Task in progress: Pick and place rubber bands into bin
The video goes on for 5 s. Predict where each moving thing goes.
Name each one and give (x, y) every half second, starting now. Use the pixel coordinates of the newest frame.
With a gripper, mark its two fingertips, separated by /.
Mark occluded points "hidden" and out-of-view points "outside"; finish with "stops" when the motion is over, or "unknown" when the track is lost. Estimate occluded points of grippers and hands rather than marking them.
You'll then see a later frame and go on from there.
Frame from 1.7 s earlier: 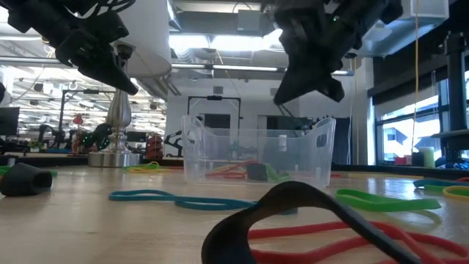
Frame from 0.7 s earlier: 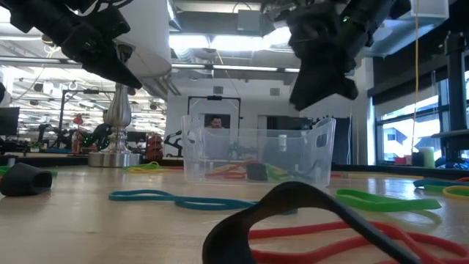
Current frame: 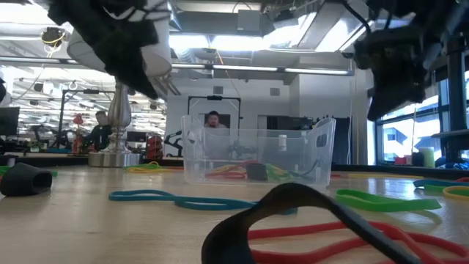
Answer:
green rubber band: (143, 166) (143, 166) (143, 166) (143, 162) (144, 153) (154, 114) (146, 118) (112, 160) (104, 170) (104, 170) (99, 169)
yellow rubber band: (148, 169) (148, 169) (148, 169) (146, 166) (143, 161) (149, 142) (145, 144) (144, 168) (144, 173) stops
robot's left gripper: (156, 100)/(156, 100) (129, 146)/(129, 147) (129, 162)/(130, 163) (131, 174)/(132, 175) (133, 163)/(134, 163) (146, 116)/(146, 116) (140, 123)/(140, 123) (140, 124)/(141, 124) (123, 134)/(124, 134) (109, 159)/(112, 160) (100, 174)/(101, 175)
robot's right gripper: (369, 120)/(369, 120) (375, 123)/(375, 124) (372, 120)/(372, 121) (370, 119)/(371, 120) (370, 119)/(371, 120) (370, 119)/(370, 120) (368, 117)/(369, 118) (366, 115)/(366, 116) (364, 113)/(364, 114) (362, 112)/(362, 113) (357, 106)/(357, 107)

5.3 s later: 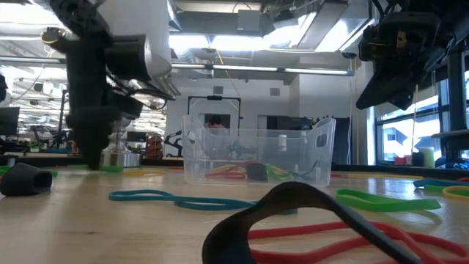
green rubber band: (96, 168) (154, 107) (234, 109) (253, 147) (252, 146) (253, 174) stops
robot's left gripper: (95, 170)/(95, 170) (154, 99)/(154, 99) (234, 113)/(234, 113) (252, 147)/(252, 147) (246, 145)/(249, 144) (242, 136)/(247, 135) (197, 69)/(197, 69) (135, 90)/(135, 90) (78, 106)/(78, 106) (41, 106)/(19, 100) outside
robot's right gripper: (357, 106)/(357, 107) (358, 106)/(358, 107) (358, 107)/(358, 108) (362, 110)/(362, 111) (363, 111)/(363, 112) (363, 111)/(363, 112) (367, 115)/(367, 116) (372, 109)/(372, 109) (413, 94)/(413, 94) (425, 109)/(426, 109) (430, 110)/(430, 110)

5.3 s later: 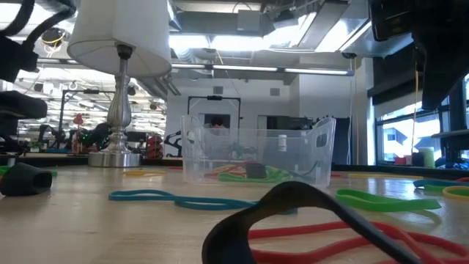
dark teal rubber band: hidden hidden (72, 29) (201, 68) (218, 134) (219, 148) (220, 163) (220, 172) stops
red rubber band: (463, 180) (463, 180) (463, 180) (463, 180) (463, 180) (463, 180) (463, 180) (463, 180) (463, 180) (458, 173) (429, 142)
robot's left gripper: outside outside outside (210, 52)/(210, 52) (224, 121)/(224, 121) (226, 121)/(222, 118) (208, 81)/(206, 79) (152, 85)/(152, 85) (131, 85)/(131, 85) (131, 84)/(131, 84) (136, 73)/(136, 73)
robot's right gripper: (431, 110)/(430, 110) (430, 109)/(430, 110) (422, 112)/(422, 112) (411, 106)/(411, 106) (398, 104)/(398, 104) (382, 106)/(382, 106) (379, 105)/(379, 106) (437, 130)/(438, 130) outside outside (421, 120)/(422, 120)

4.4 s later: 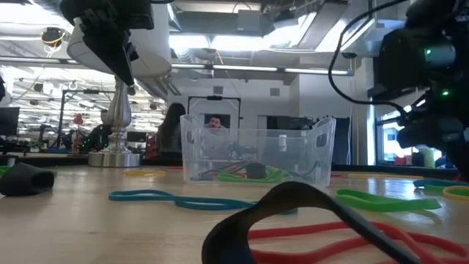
red rubber band: (463, 180) (435, 149) (357, 84) (298, 88) (288, 120) (290, 155) (290, 169) stops
robot's left gripper: (131, 84)/(131, 84) (132, 79)/(132, 79) (142, 61)/(142, 60) (142, 61)/(142, 61) (141, 61)/(141, 61) (141, 61)/(141, 61) (141, 61)/(141, 61) (189, 43)/(189, 43) (226, 81)/(226, 81) (225, 112)/(225, 112) (217, 130)/(220, 130)
robot's right gripper: outside (438, 140)/(438, 140) (349, 60)/(349, 60) (277, 55)/(277, 55) (274, 118)/(275, 118) (275, 117)/(281, 119) (301, 80)/(303, 83) (349, 93)/(349, 94) (335, 96)/(334, 96) (328, 110)/(328, 110) (326, 111)/(327, 111)

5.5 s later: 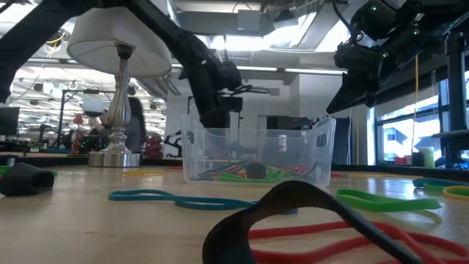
wide black rubber band: (218, 165) (218, 165) (218, 146) (240, 111) (259, 114) (248, 163) (248, 167) stops
robot's left gripper: (223, 151)/(224, 151) (223, 169)/(223, 171) (212, 151)/(212, 151) (236, 108)/(236, 108) (257, 111)/(257, 111) (244, 128)/(246, 127) (207, 93)/(207, 93) (162, 86)/(162, 86) (137, 83)/(137, 83) (126, 91)/(126, 91) (126, 91)/(126, 91)
robot's right gripper: (327, 111)/(327, 111) (327, 111)/(327, 111) (327, 111)/(327, 112) (327, 112)/(327, 112) (330, 114)/(330, 114) (335, 118)/(335, 119) (331, 115)/(331, 115) (308, 98)/(308, 98) (300, 137)/(301, 138) (300, 168)/(306, 168) (307, 179)/(308, 179)

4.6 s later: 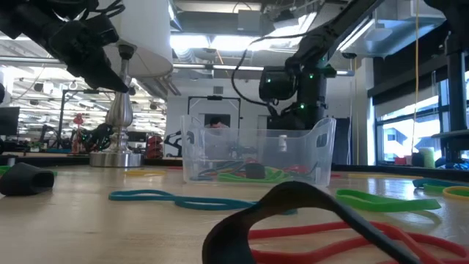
red rubber band: (317, 175) (315, 175) (306, 132) (293, 109) (278, 107) (259, 138) (259, 142) (265, 126) (296, 116) (296, 132) (278, 128)
robot's left gripper: (126, 91)/(126, 91) (126, 91)/(126, 91) (125, 92)/(125, 92) (123, 95)/(123, 95) (121, 95)/(121, 95) (119, 93)/(119, 93) (119, 94)/(119, 94) (117, 94)/(117, 94) (115, 112)/(114, 112) (122, 115)/(122, 115) (123, 114)/(123, 114)
robot's right gripper: (301, 174)/(307, 173) (306, 175)/(307, 175) (304, 111)/(304, 111) (279, 43)/(279, 43) (276, 102)/(276, 102) (250, 125)/(251, 125) (239, 122)/(250, 127) (268, 92)/(268, 93) (271, 74)/(271, 74) (294, 107)/(299, 116) (284, 101)/(290, 110)

